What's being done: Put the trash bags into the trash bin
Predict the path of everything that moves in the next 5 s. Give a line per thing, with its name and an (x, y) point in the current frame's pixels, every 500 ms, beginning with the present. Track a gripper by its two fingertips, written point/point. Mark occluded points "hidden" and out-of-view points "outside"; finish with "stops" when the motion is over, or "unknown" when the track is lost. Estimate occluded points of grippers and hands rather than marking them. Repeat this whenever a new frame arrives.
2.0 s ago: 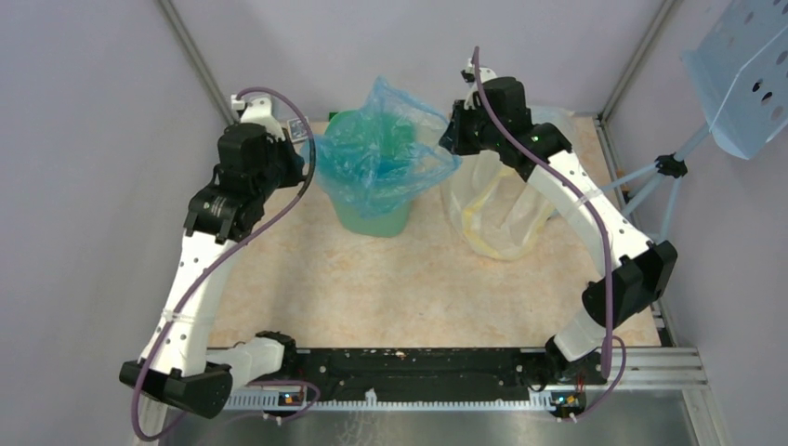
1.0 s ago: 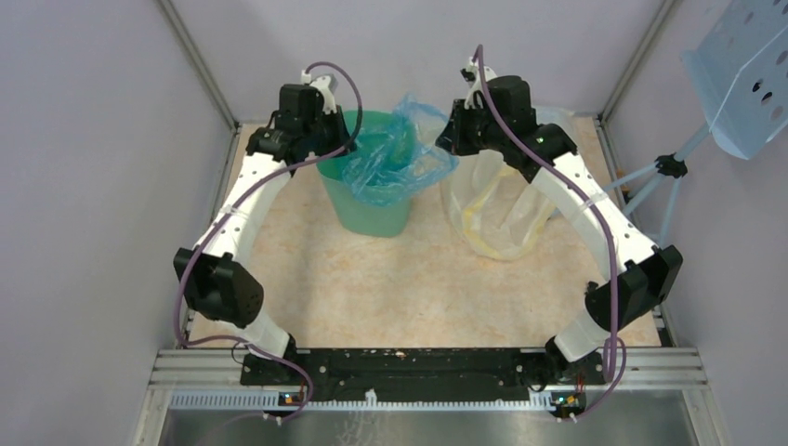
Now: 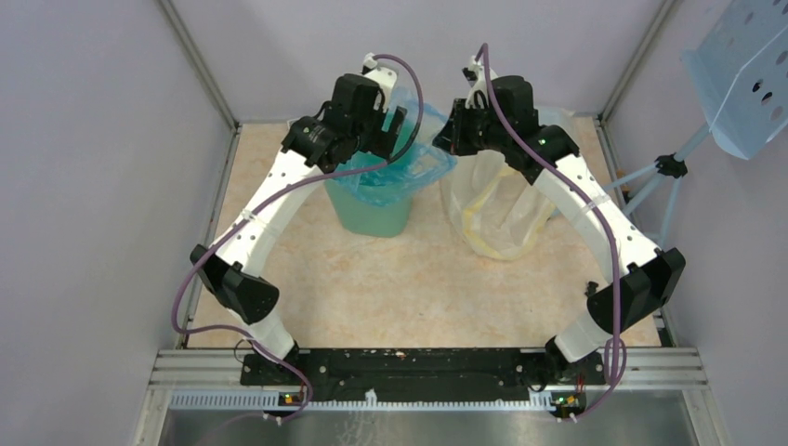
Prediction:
blue plastic trash bag: (388, 152) (382, 150) (376, 149) (373, 161) (371, 167) (371, 159) (374, 158) (376, 160) (378, 164) stops
robot's left gripper: (347, 125)/(384, 140) (336, 125)/(339, 126) (314, 153)/(314, 153) (305, 166)/(305, 166) (306, 166)/(306, 166) (310, 163)/(315, 161) (317, 161)/(330, 154) (300, 162)/(320, 151) (297, 151)/(322, 154) (312, 126)/(330, 146) (341, 135)/(346, 146)
robot's right gripper: (433, 142)/(434, 142) (432, 144)/(435, 144) (417, 177)/(442, 174) (420, 186)/(432, 184) (423, 174)/(426, 174) (419, 154)/(427, 154) (422, 152)/(434, 152) (426, 146)/(450, 144) (426, 144)/(445, 130) (412, 132)/(423, 113) (414, 132)/(414, 131)

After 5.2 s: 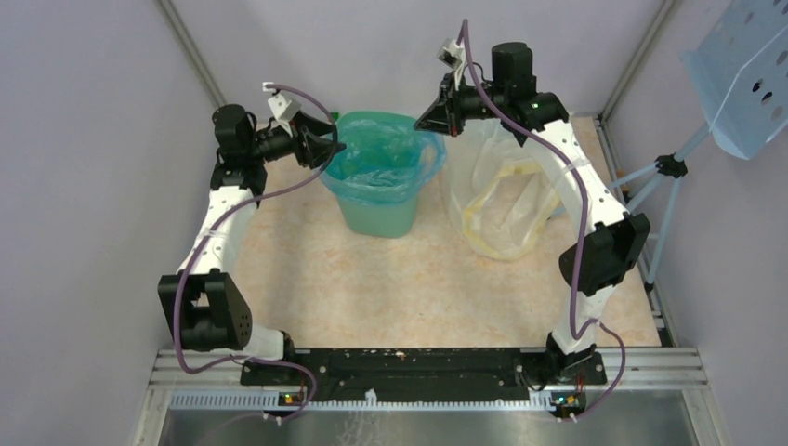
blue plastic trash bag: (380, 163) (377, 158) (376, 149) (377, 152) (380, 159) (392, 182) (398, 194) (401, 194) (401, 195) stops
green trash bin: (377, 172) (377, 172) (377, 172) (378, 172) (379, 175) (392, 198) (397, 208) stops
robot's left gripper: (335, 127)/(345, 144) (337, 124)/(337, 124) (337, 106)/(337, 106) (352, 105)/(352, 105) (356, 134)/(356, 134) (357, 158)/(357, 158) (353, 174)/(357, 172) (312, 173)/(327, 165) (325, 207)/(335, 196) (338, 206)/(342, 200) (349, 218)/(349, 217)
robot's right gripper: (413, 127)/(414, 126) (415, 120)/(415, 120) (418, 104)/(418, 103) (415, 113)/(415, 113) (416, 129)/(417, 129) (428, 159)/(428, 159) (448, 169)/(450, 169) (466, 154)/(484, 155) (463, 190)/(480, 194) (452, 193)/(459, 196) (442, 222)/(448, 225)

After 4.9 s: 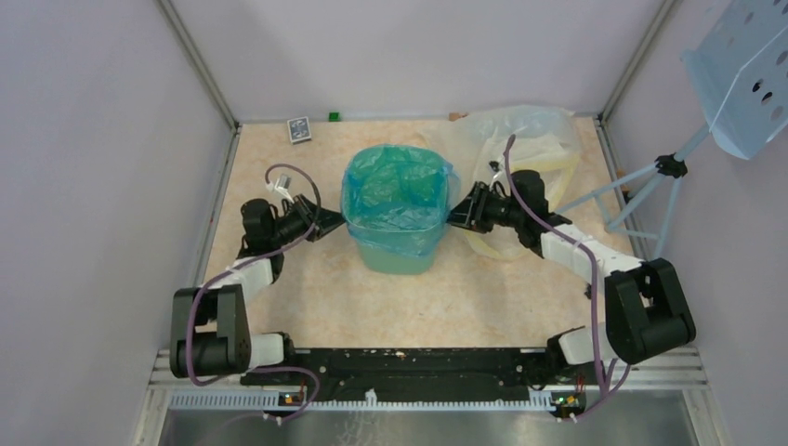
robot's left gripper: (347, 216)/(348, 215) (349, 231)/(349, 231) (327, 232)/(341, 224) (339, 247)/(345, 237) (363, 259)/(369, 245) (365, 259)/(373, 242) (358, 275)/(368, 258) (355, 272)/(371, 258) (341, 250)/(357, 239) (334, 243)/(349, 229) (340, 242)/(353, 226)
robot's right gripper: (442, 218)/(448, 221) (446, 224)/(452, 226) (453, 240)/(472, 239) (411, 274)/(432, 274) (410, 243)/(431, 251) (412, 240)/(431, 250) (413, 257)/(433, 267) (421, 262)/(443, 265) (446, 213)/(446, 213) (388, 196)/(389, 196) (398, 228)/(398, 227)

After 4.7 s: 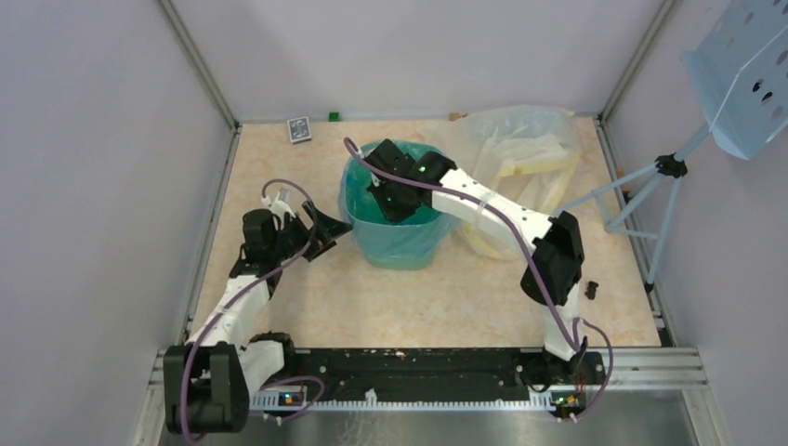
robot's left gripper: (336, 241)/(350, 226) (342, 247)/(355, 232) (333, 236)/(350, 225) (319, 214)/(335, 201) (318, 191)/(330, 177) (317, 188)/(327, 169) (351, 206)/(363, 184) (332, 219)/(349, 197) (302, 222)/(315, 195) (301, 222)/(310, 193) (299, 215)/(304, 186)
robot's right gripper: (392, 220)/(392, 220) (400, 236)/(400, 236) (406, 246)/(406, 246) (409, 252)/(409, 252) (406, 256)/(406, 256) (405, 255)/(405, 254) (405, 253)/(406, 253) (406, 251)/(406, 251) (405, 241)/(405, 241) stops

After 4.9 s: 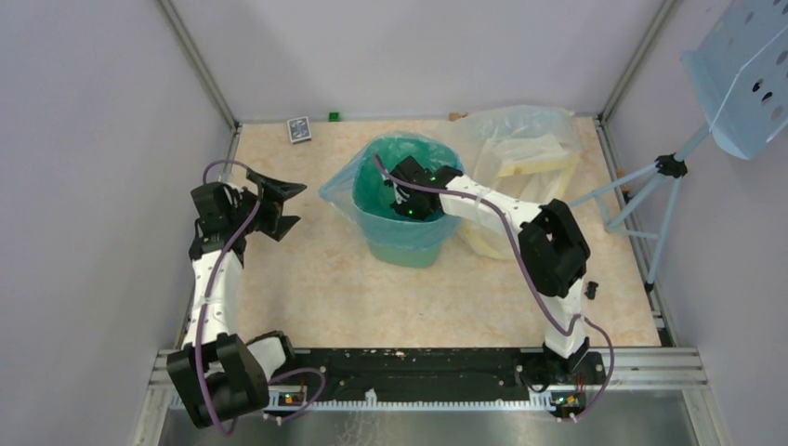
robot's left gripper: (298, 215)/(303, 186) (321, 212)/(329, 184) (338, 223)/(349, 197) (348, 224)/(359, 199) (296, 207)/(307, 180) (306, 223)/(322, 203) (312, 248)/(329, 231) (295, 232)/(316, 216) (287, 219)/(318, 211) (290, 216)/(321, 216) (295, 216)/(326, 219)
robot's right gripper: (409, 244)/(409, 244) (407, 237)/(411, 235) (403, 223)/(408, 221) (407, 203)/(420, 198) (428, 190)/(447, 183) (482, 214)/(513, 209) (513, 233)/(548, 234) (542, 209)/(574, 219) (537, 219)/(569, 224) (538, 212)/(571, 219) (538, 212)/(571, 219)

